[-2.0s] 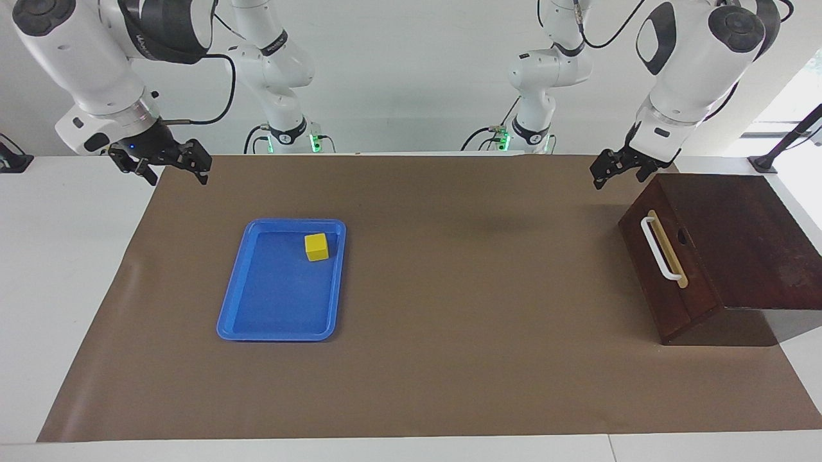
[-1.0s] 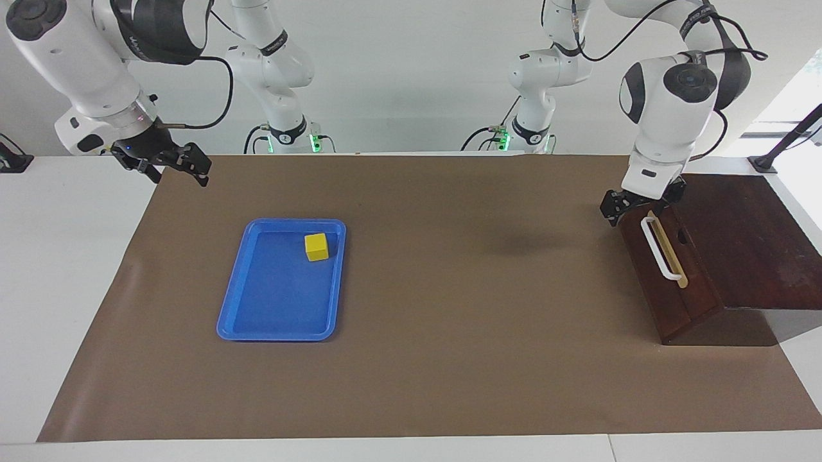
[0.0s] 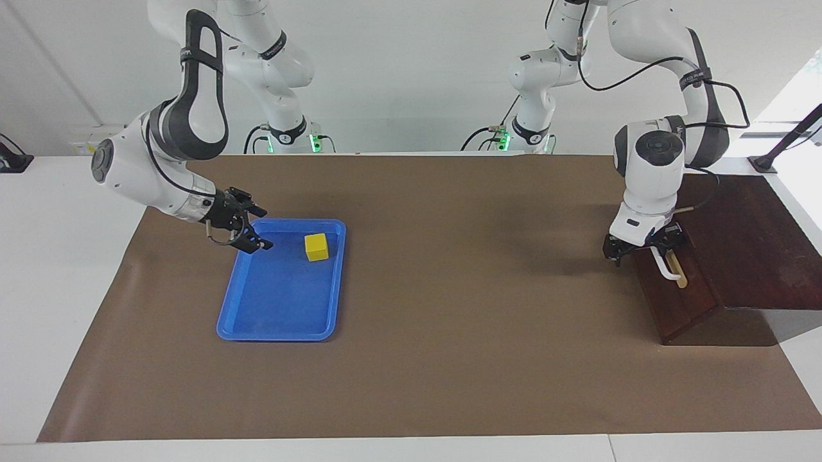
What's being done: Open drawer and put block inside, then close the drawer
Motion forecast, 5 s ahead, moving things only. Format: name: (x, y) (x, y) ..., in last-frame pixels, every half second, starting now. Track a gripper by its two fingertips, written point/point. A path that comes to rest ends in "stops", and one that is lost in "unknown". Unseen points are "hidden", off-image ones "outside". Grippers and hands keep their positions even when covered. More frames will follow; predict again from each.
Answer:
yellow block: (316, 246) (316, 246) (316, 246) (316, 246) (316, 246) (316, 247) (313, 254) (329, 245) (388, 234) (433, 224) (438, 221)
wooden drawer with white handle: (706, 250) (680, 250) (662, 249) stops
robot's left gripper: (618, 264)/(658, 257) (574, 264)/(613, 258) (569, 259)/(608, 252) (572, 237)/(611, 225) (521, 225)/(544, 202) (514, 227)/(528, 198) (526, 229)/(525, 195) (531, 234)/(521, 200) (520, 241)/(506, 207) (487, 242)/(471, 211) (460, 236)/(444, 206)
robot's right gripper: (266, 216)/(272, 246) (288, 228)/(293, 259) (300, 234)/(305, 265) (303, 236)/(309, 266) (307, 236)/(314, 266) (311, 240)/(316, 261) (310, 247)/(313, 264) (339, 230)/(341, 250) (411, 220)/(414, 239) (427, 215)/(430, 234) (432, 211)/(436, 230)

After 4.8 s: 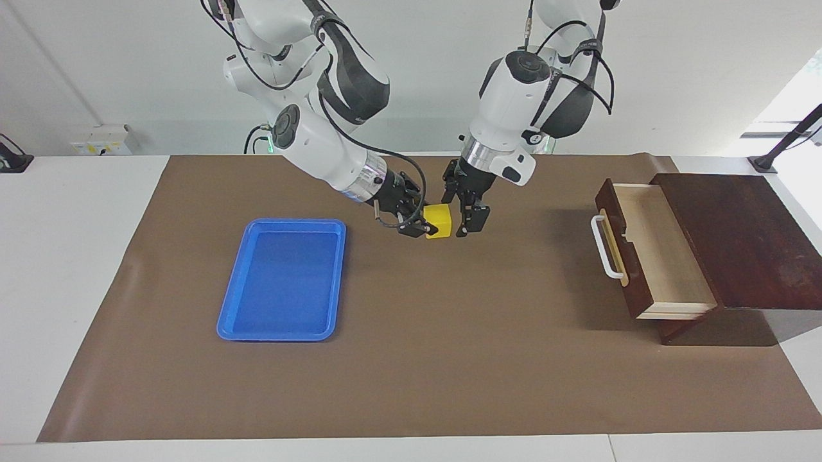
yellow block: (438, 221) (438, 221) (437, 219) (463, 216) (490, 213) (527, 210) (655, 216) (648, 231) (641, 239) (643, 240) (665, 241)
wooden drawer with white handle: (660, 249) (660, 249) (660, 249) (660, 249) (660, 249) (660, 249) (660, 249) (660, 249) (660, 249) (660, 249) (681, 250)
robot's left gripper: (462, 236)/(447, 205) (457, 236)/(441, 206) (448, 234)/(436, 209) (448, 234)/(439, 215) (467, 230)/(459, 212) (619, 215)/(608, 196) (682, 222)/(668, 205) (663, 236)/(651, 218) (647, 239)/(632, 208) (618, 246)/(612, 214) (666, 245)/(652, 214)
robot's right gripper: (431, 212)/(434, 231) (432, 211)/(436, 231) (431, 211)/(434, 230) (431, 211)/(434, 230) (425, 205)/(428, 239) (414, 210)/(416, 244) (287, 214)/(303, 241) (199, 186)/(241, 192) (160, 165)/(209, 163) (165, 178)/(213, 177) (166, 178)/(213, 177)

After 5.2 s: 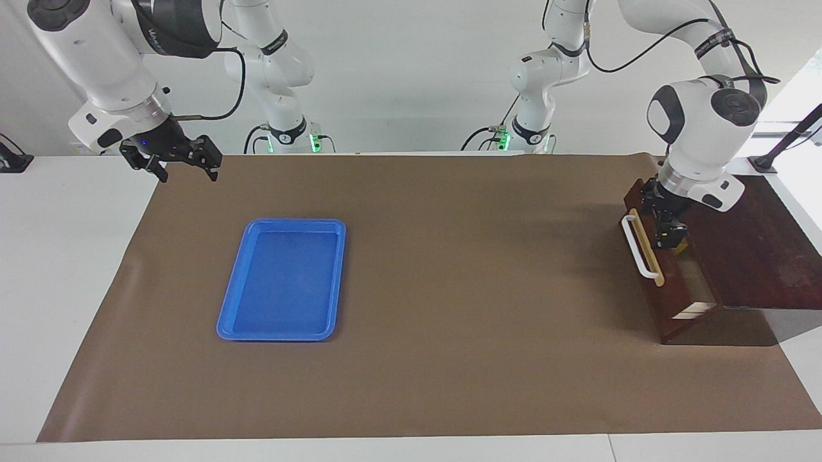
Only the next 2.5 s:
robot's left gripper: (677, 243)/(662, 212) (669, 239)/(659, 208) (620, 200)/(648, 179) (599, 176)/(639, 168) (590, 178)/(631, 170) (592, 177)/(633, 170)

